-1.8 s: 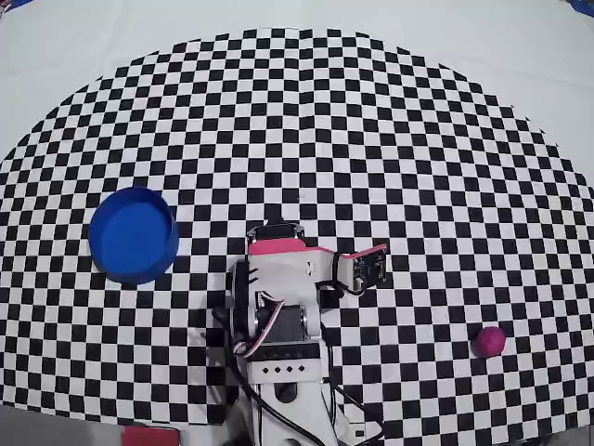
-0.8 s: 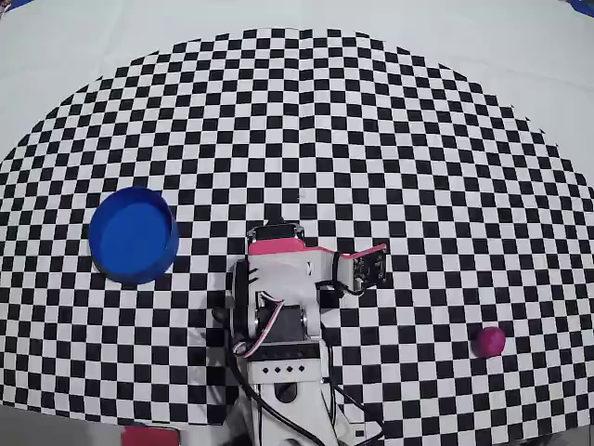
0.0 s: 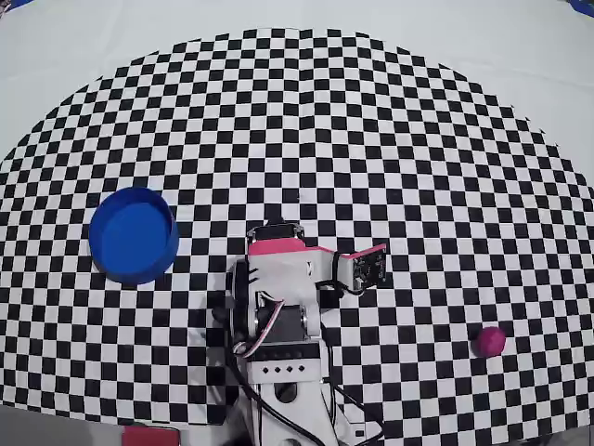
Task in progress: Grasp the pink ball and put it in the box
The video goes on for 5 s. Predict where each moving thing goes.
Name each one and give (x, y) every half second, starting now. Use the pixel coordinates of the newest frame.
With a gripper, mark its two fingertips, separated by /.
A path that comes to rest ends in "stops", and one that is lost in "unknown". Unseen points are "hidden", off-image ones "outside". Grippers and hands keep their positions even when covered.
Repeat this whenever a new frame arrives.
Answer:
gripper: (280, 199)/(280, 199) (280, 199)/(280, 199) (280, 199)/(280, 199) (280, 199)/(280, 199) (280, 199)/(280, 199) (280, 199)/(280, 199) (283, 187)/(283, 187) (282, 134)/(282, 134) (289, 117)/(279, 111) (297, 116)/(258, 116) (300, 113)/(262, 115)

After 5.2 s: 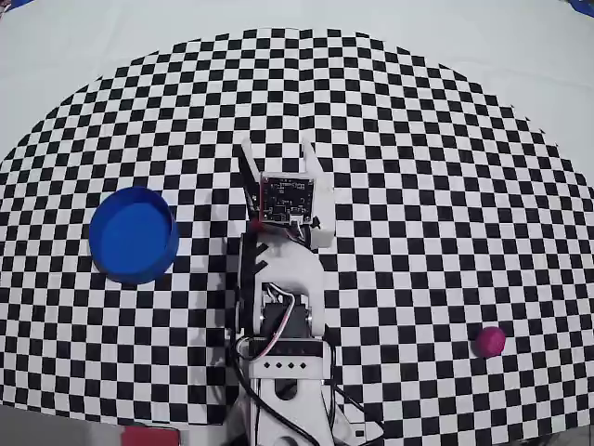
gripper: (302, 113)/(263, 114) (338, 113)/(298, 110) (401, 132)/(363, 119) (454, 159)/(417, 138) (496, 190)/(463, 162) (535, 235)/(509, 202) (558, 276)/(538, 238) (568, 302)/(552, 262) (570, 314)/(556, 274) (561, 324)/(549, 286) (552, 330)/(540, 294)

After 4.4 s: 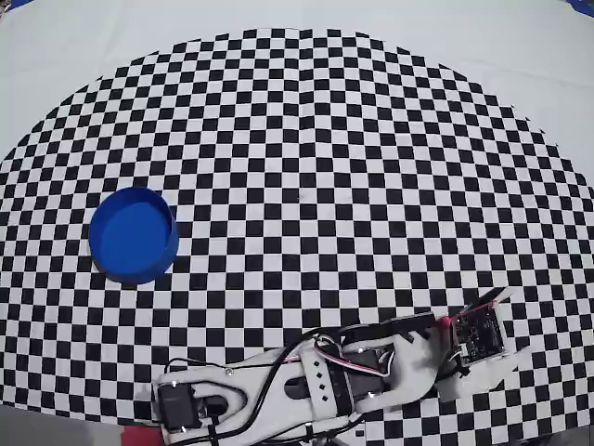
gripper: (563, 323)/(550, 284) (554, 329)/(541, 293) (548, 333)/(536, 298) (541, 338)/(530, 303) (529, 344)/(518, 311) (531, 346)/(521, 313) (541, 342)/(530, 310) (545, 343)/(535, 311) (552, 341)/(541, 309) stops

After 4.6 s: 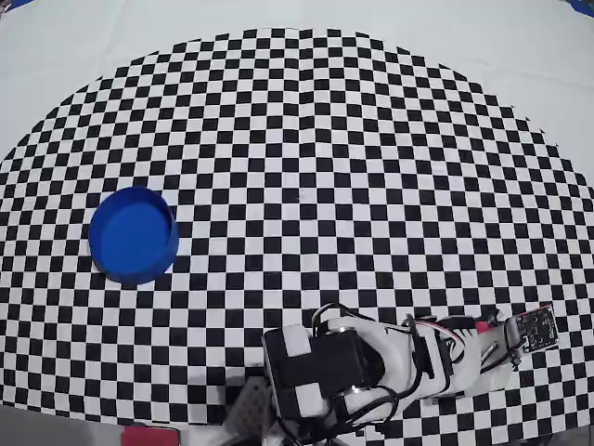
gripper: (553, 341)/(544, 310) (558, 340)/(548, 309) (553, 342)/(544, 312) (549, 345)/(539, 314) (547, 341)/(537, 311) (545, 339)/(535, 309) (544, 339)/(534, 309) (544, 339)/(540, 325) (562, 331)/(557, 316) (589, 321)/(584, 304) outside

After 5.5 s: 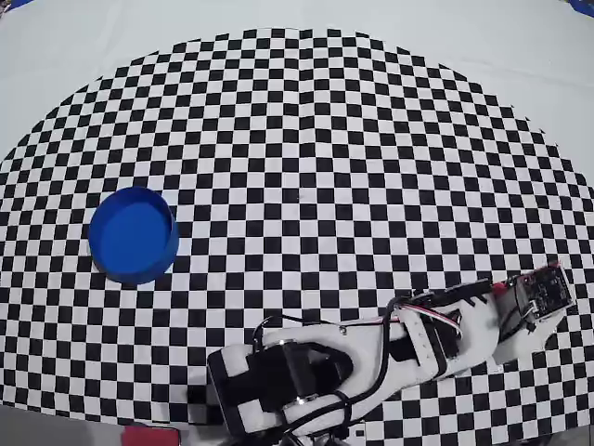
gripper: outside/(588, 263) (567, 232)/(556, 217) (521, 186)/(506, 173) (480, 158)/(464, 147) (421, 122)/(402, 115) (371, 113)/(351, 109) (318, 110)/(298, 109) (262, 110)/(242, 113) (190, 127)/(172, 134) (146, 147)/(129, 158) (124, 162)/(109, 174)

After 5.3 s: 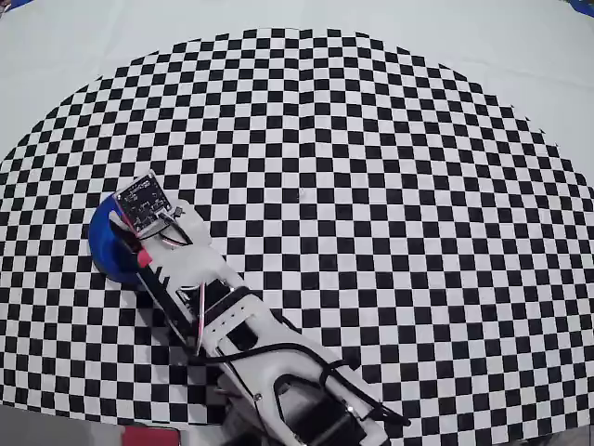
gripper: (124, 173)/(109, 185) (124, 179)/(110, 191) (122, 177)/(108, 188) (120, 174)/(106, 185) (119, 173)/(105, 185) (120, 174)/(106, 186) (115, 167)/(76, 200) (126, 112)/(94, 118) (255, 108)/(255, 108) (276, 181)/(276, 181) (283, 199)/(283, 199)

